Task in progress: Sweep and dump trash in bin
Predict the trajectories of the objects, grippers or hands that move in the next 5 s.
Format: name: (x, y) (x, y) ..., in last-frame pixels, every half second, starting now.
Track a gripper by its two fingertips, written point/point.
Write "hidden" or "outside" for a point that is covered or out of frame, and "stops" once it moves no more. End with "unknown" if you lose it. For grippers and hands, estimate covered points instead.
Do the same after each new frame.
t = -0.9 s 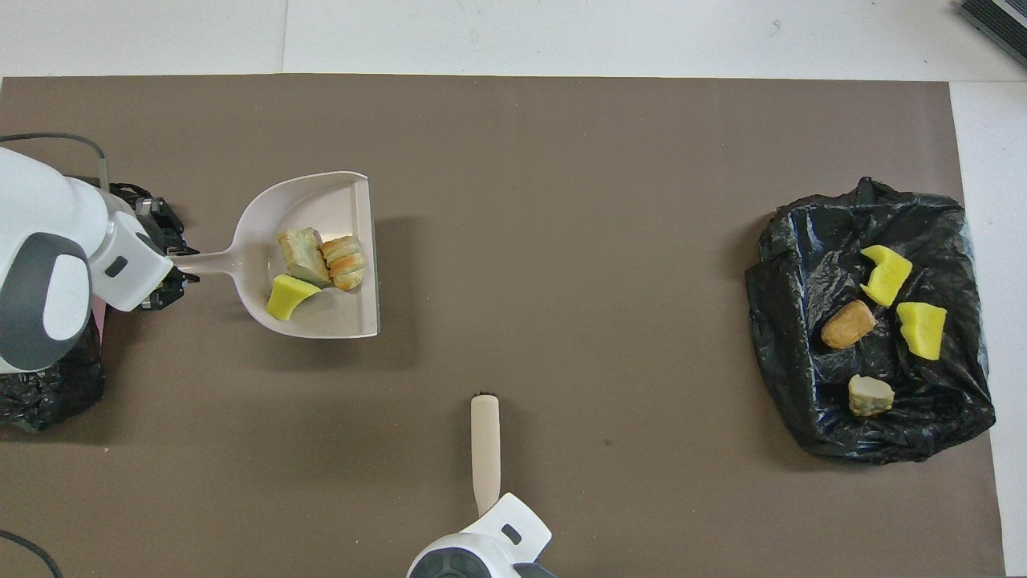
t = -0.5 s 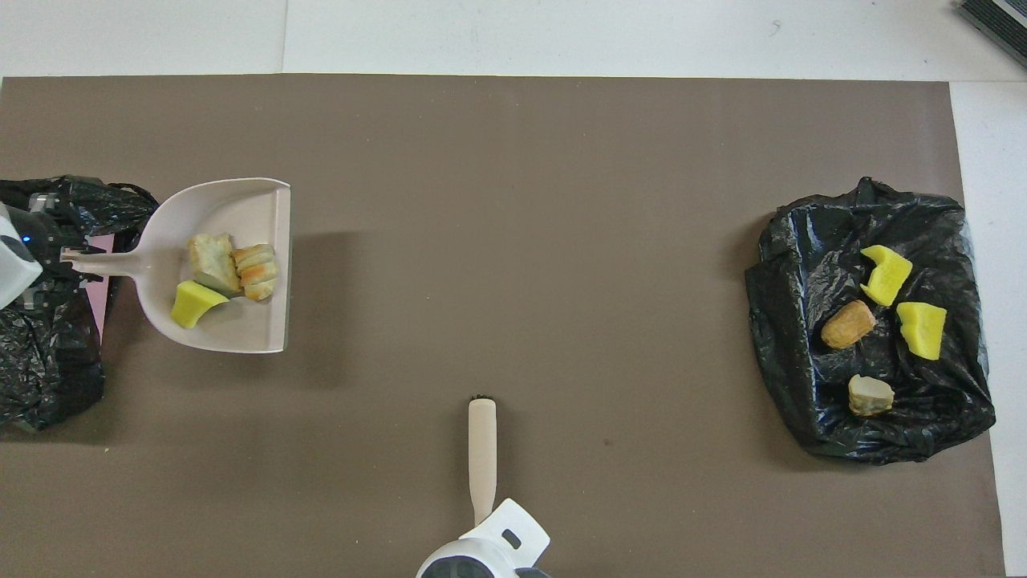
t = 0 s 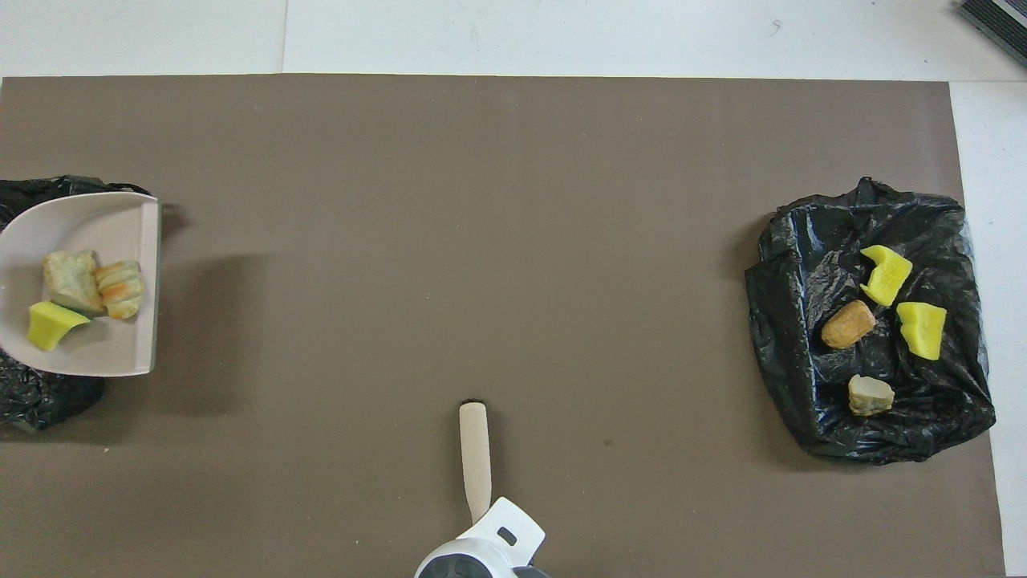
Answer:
beige dustpan: (64, 284) (4, 308) hidden hidden hidden (33, 286) (116, 253) (229, 232) (347, 233) (428, 234) (455, 242)
orange-striped bread piece: (120, 289) (23, 309) hidden hidden hidden hidden hidden hidden hidden hidden hidden
robot's left gripper: outside outside outside outside outside outside outside (182, 321)/(159, 314) (339, 327)/(316, 324) (449, 314)/(429, 315) (472, 315)/(443, 316)
robot's right gripper: (494, 566)/(476, 568) (505, 555)/(465, 559) (549, 451)/(481, 441) (702, 314)/(626, 296) (847, 276)/(753, 264) (908, 279)/(813, 257) (936, 284)/(842, 257) (936, 281)/(841, 258) (971, 271)/(874, 262) (981, 302)/(883, 302) (992, 306)/(895, 308)

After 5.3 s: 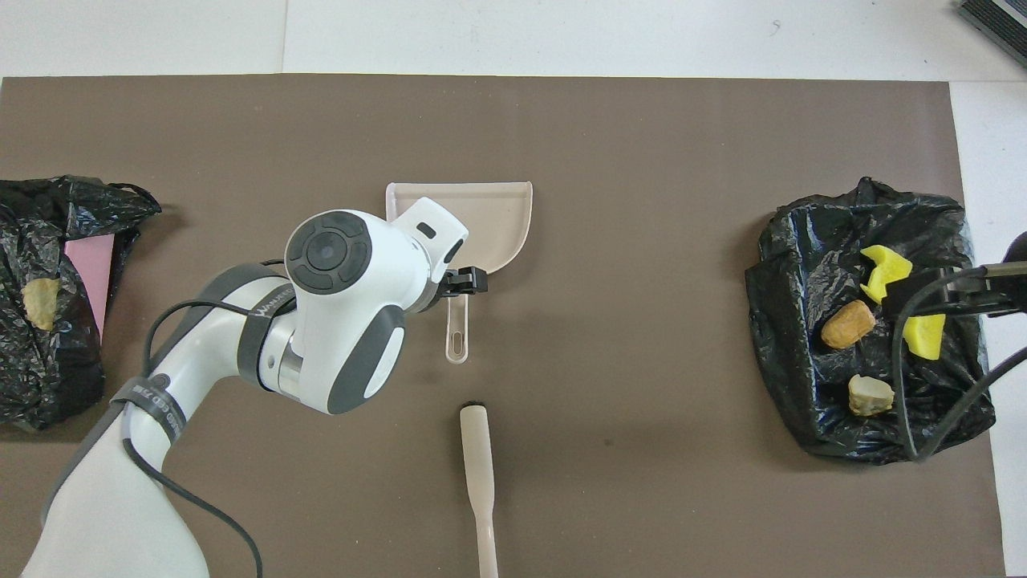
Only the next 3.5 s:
robot's left gripper: (467, 283)/(410, 290) (370, 241)/(309, 251) (233, 240)/(166, 240) (156, 248)/(80, 241) (71, 240)/outside (106, 243)/(16, 241) (103, 266)/(9, 258) (109, 274)/(16, 267)

